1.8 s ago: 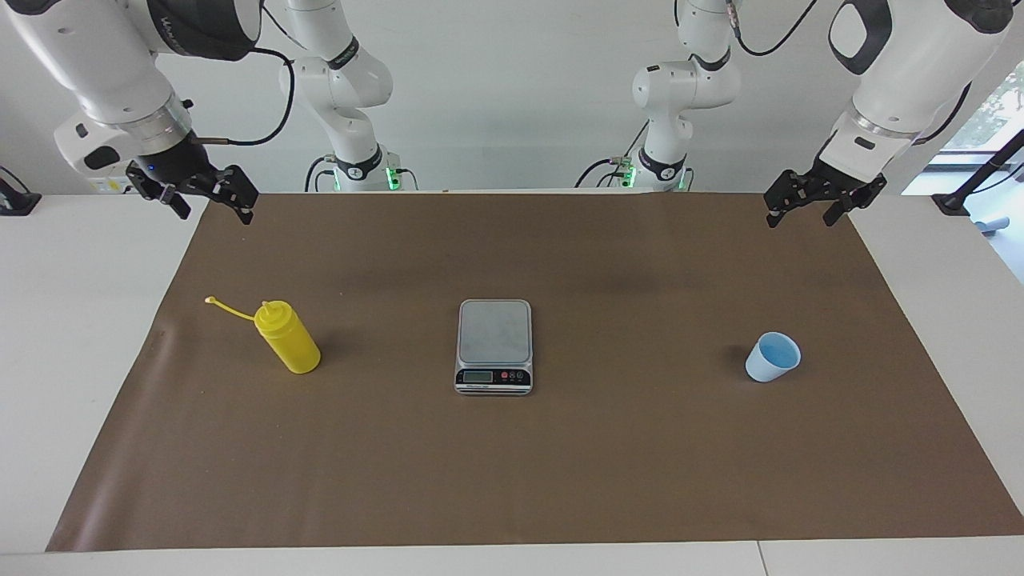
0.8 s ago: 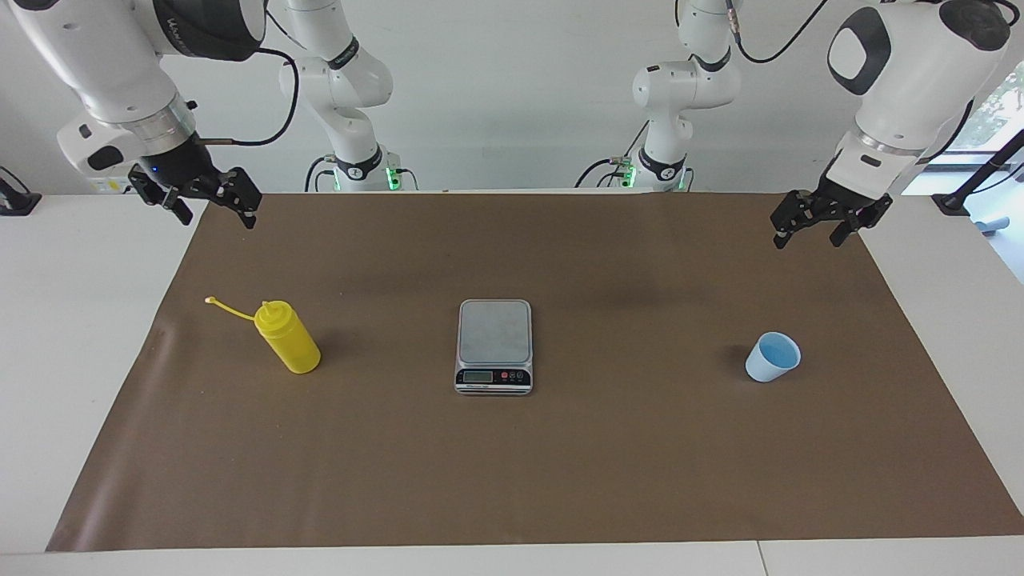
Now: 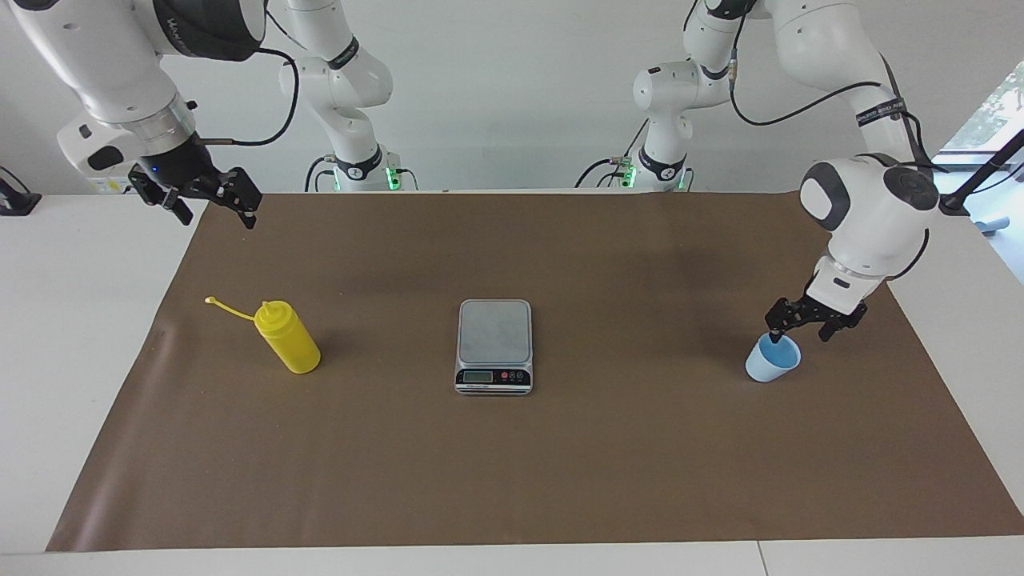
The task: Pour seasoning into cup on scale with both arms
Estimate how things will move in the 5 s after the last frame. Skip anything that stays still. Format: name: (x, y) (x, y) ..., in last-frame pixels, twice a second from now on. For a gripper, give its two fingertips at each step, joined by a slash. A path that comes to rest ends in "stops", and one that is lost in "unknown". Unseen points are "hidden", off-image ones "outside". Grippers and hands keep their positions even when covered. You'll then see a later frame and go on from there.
light blue cup: (773, 357) (772, 356) (764, 348) (701, 336) (575, 318) (518, 320) (498, 322) stops
robot's left gripper: (776, 340)/(822, 338) (775, 360)/(802, 359) (786, 359)/(789, 359) (716, 342)/(718, 342) (588, 317)/(590, 316) (526, 316)/(528, 316) (507, 321)/(510, 320) (499, 323)/(536, 314) (572, 304)/(616, 293) (675, 314)/(723, 308) (740, 279)/(792, 276)
robot's right gripper: (190, 219)/(249, 223) (190, 219)/(249, 223) (190, 219)/(249, 223) (190, 220)/(249, 223) (190, 220)/(249, 223) (190, 220)/(249, 223) (188, 219)/(247, 223) (185, 219)/(244, 223) (184, 219)/(243, 224) (162, 224)/(220, 228) (114, 274)/(152, 276)

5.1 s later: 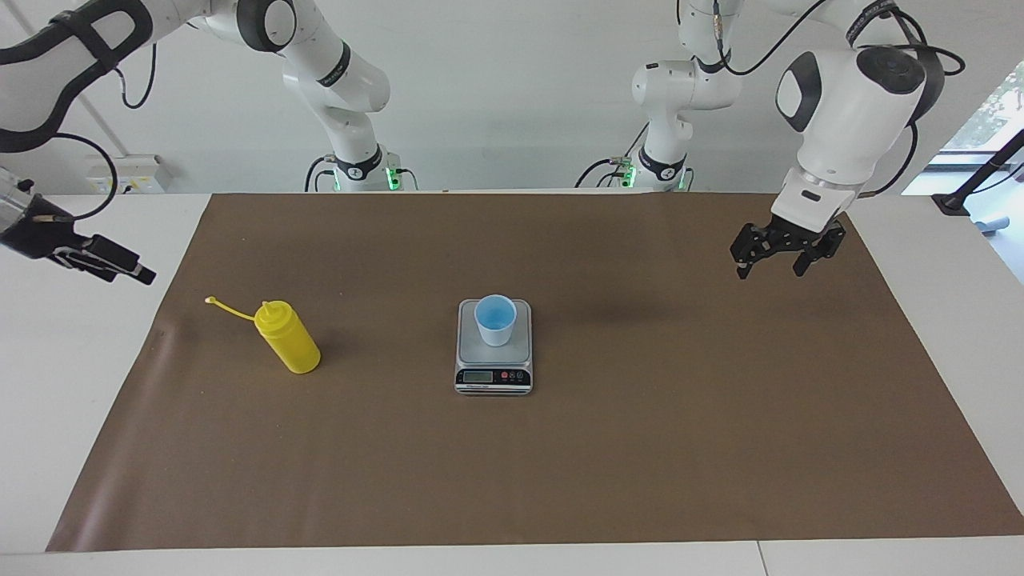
robot's left gripper: (745, 274)/(797, 271) (777, 232)/(832, 231) (771, 220)/(825, 219) stops
robot's right gripper: (114, 276)/(149, 279) (121, 265)/(139, 276) (125, 249)/(135, 263) (147, 242)/(156, 259) (154, 241)/(137, 283) (185, 265)/(169, 312) (213, 310)/(201, 356) (243, 330)/(232, 375) (269, 324)/(259, 367) (284, 331)/(271, 374) (294, 330)/(283, 373)

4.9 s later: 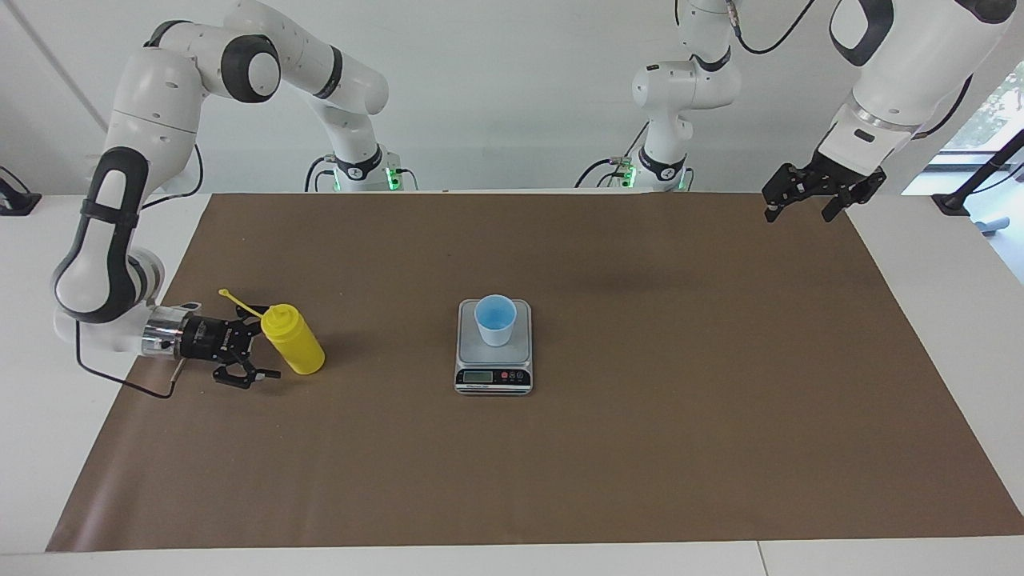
yellow squeeze bottle: (293, 338) (293, 338) (294, 338) (297, 345) (316, 340) (373, 336) (418, 339) (421, 336) (417, 333) stops
robot's right gripper: (293, 331)/(281, 374) (300, 329)/(288, 371) (312, 333)/(299, 375) (315, 343)/(306, 372) (322, 340)/(312, 369) (376, 332)/(367, 362) (412, 338)/(406, 365) (410, 333)/(405, 359) (418, 328)/(419, 353) (400, 325)/(402, 351) (399, 320)/(403, 346)

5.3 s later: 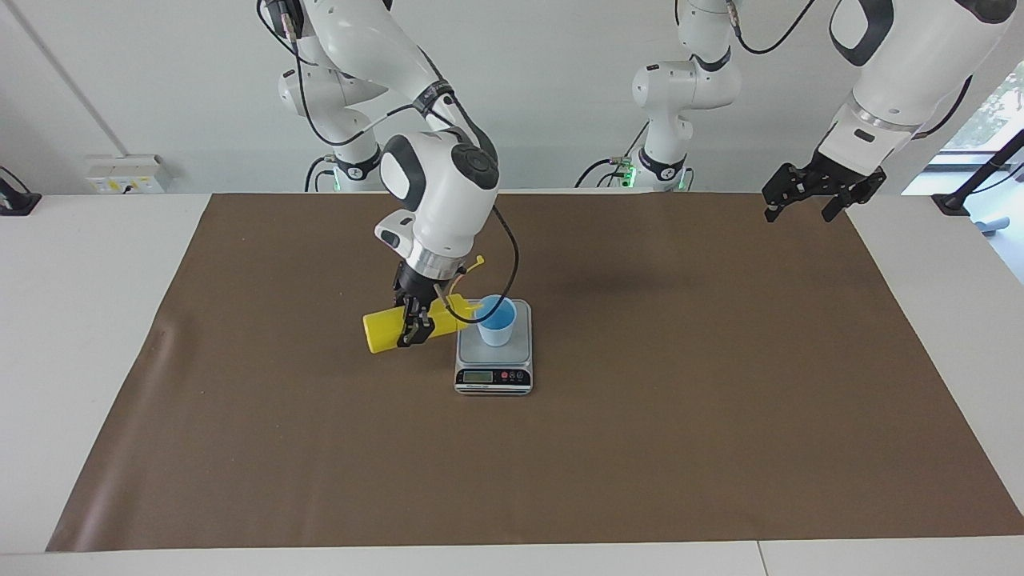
yellow squeeze bottle: (418, 323) (417, 323) (411, 321) (398, 314) (349, 304) (286, 297) (288, 300) (298, 304) stops
robot's right gripper: (396, 318)/(403, 344) (395, 318)/(402, 344) (395, 315)/(400, 341) (385, 310)/(383, 338) (341, 308)/(333, 339) (303, 296)/(287, 325) (312, 310)/(299, 336) (318, 305)/(305, 330) (319, 306)/(305, 330) (311, 298)/(289, 334) (260, 279)/(242, 316)

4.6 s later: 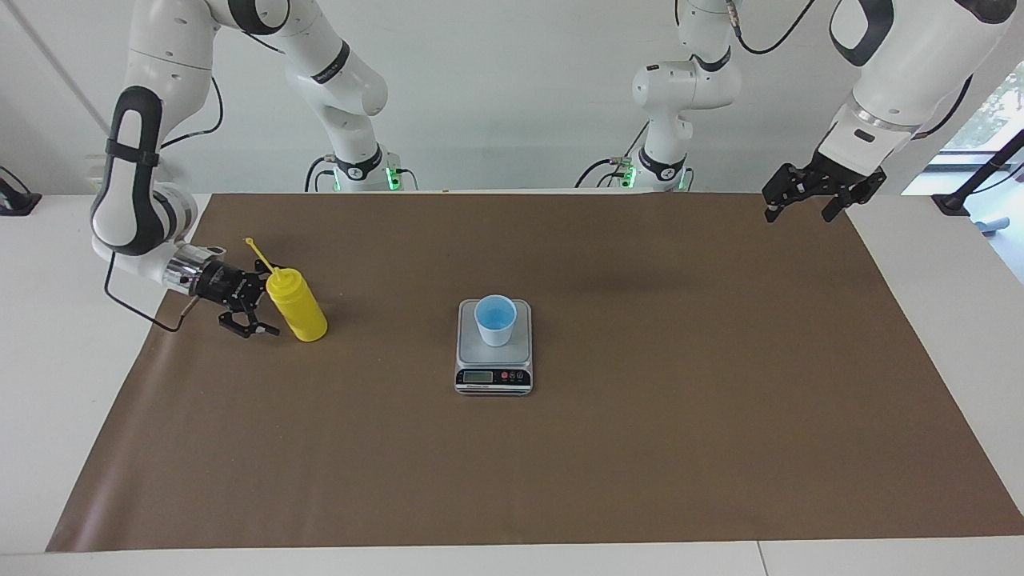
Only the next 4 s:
robot's right gripper: (303, 295)/(282, 332) (235, 276)/(218, 313) (191, 262)/(180, 300) (224, 219)/(229, 252) (224, 215)/(248, 240) (220, 201)/(267, 218) (205, 203)/(257, 214) stops

